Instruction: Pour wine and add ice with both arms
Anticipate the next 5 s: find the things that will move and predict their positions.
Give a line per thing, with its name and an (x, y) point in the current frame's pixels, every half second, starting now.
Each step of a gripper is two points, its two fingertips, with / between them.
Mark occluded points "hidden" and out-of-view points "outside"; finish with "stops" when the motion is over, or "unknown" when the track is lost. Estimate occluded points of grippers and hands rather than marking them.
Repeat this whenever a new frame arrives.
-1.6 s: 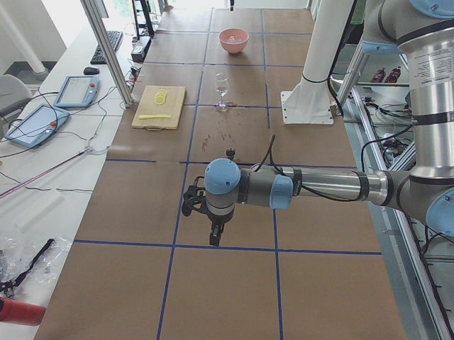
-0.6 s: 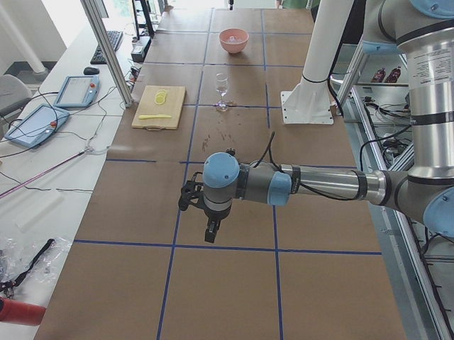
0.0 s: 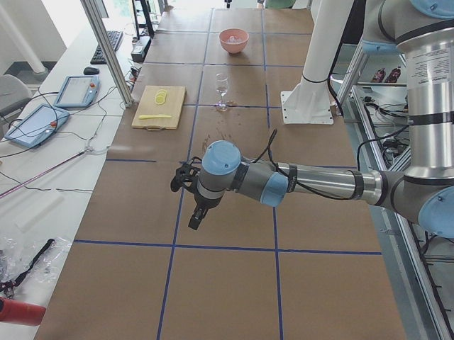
robot's left gripper: (192, 222)/(205, 201) (176, 206)/(196, 190) (181, 181)/(200, 166) (192, 157)/(206, 142) (205, 155)/(216, 140) (220, 154)/(228, 140) (229, 158)/(236, 145) (229, 164)/(236, 151) (229, 167)/(234, 155) stops

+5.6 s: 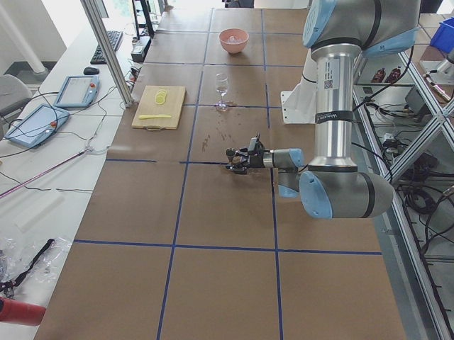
steel jigger: (231, 159) (231, 159) (231, 159) (231, 159) (231, 159) (230, 158) (228, 157) (228, 147) (227, 138) (221, 116) (216, 97)
robot's left gripper: (226, 167)/(230, 155) (226, 166)/(229, 157) (226, 165)/(228, 159) (226, 164)/(228, 158) (226, 164)/(228, 158) (226, 163)/(228, 159) (226, 161)/(227, 158) (225, 157)/(227, 154) (222, 135)/(223, 133) (214, 114)/(216, 112) (212, 99)/(214, 98)

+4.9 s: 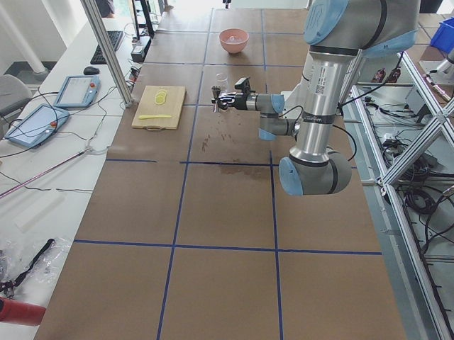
steel jigger: (216, 98) (216, 91) (216, 86) (216, 84) (216, 82) (215, 80) stops
robot's left gripper: (212, 102)/(214, 100) (212, 93)/(214, 91) (212, 88)/(214, 88) (212, 85)/(214, 86) (212, 82)/(213, 84) (211, 80)/(213, 82) (211, 77)/(212, 80) (212, 75)/(213, 79) (213, 76)/(213, 79) (213, 72)/(214, 76) (213, 71)/(214, 74)

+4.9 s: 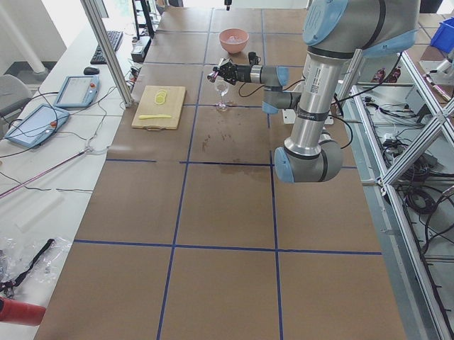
steel jigger: (216, 74) (220, 91) (224, 109) (228, 122) (231, 132) (232, 141) (231, 146) (230, 151) (228, 155) stops
robot's left gripper: (213, 70)/(214, 74) (215, 86)/(216, 89) (220, 110)/(221, 113) (224, 122)/(226, 123) (226, 135)/(229, 134) (227, 142)/(230, 140) (227, 154)/(230, 151) (227, 157)/(229, 155) stops

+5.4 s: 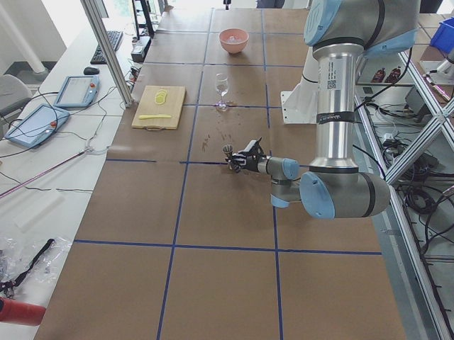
robot's left gripper: (226, 159)/(228, 157) (227, 160)/(229, 157) (226, 162)/(231, 156) (225, 165)/(234, 153) (225, 162)/(235, 150) (223, 155)/(233, 142) (215, 149)/(225, 137) (189, 157)/(202, 147) (152, 165)/(169, 158) (133, 204)/(152, 193) (156, 246)/(172, 226)

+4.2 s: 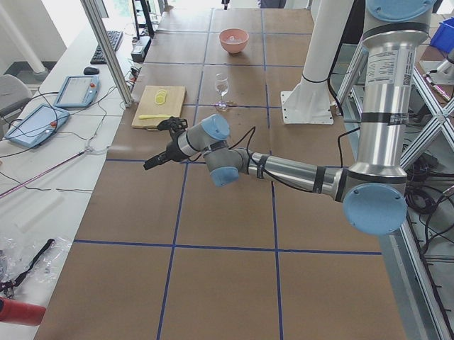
robot's left gripper: (144, 170)/(162, 163) (135, 224)/(153, 209) (169, 249)/(183, 227) (199, 244)/(207, 220) (205, 246)/(216, 222) (200, 242)/(212, 218) (197, 240)/(210, 216) stops
robot's right gripper: (227, 10)/(224, 5) (227, 10)/(224, 5) (227, 10)/(224, 5) (226, 10)/(224, 5) (225, 9)/(223, 4) (224, 23)/(224, 18) (231, 33)/(230, 28) (233, 36)/(231, 30) (234, 41)/(231, 35) (235, 42)/(232, 37) (234, 43)/(232, 39)

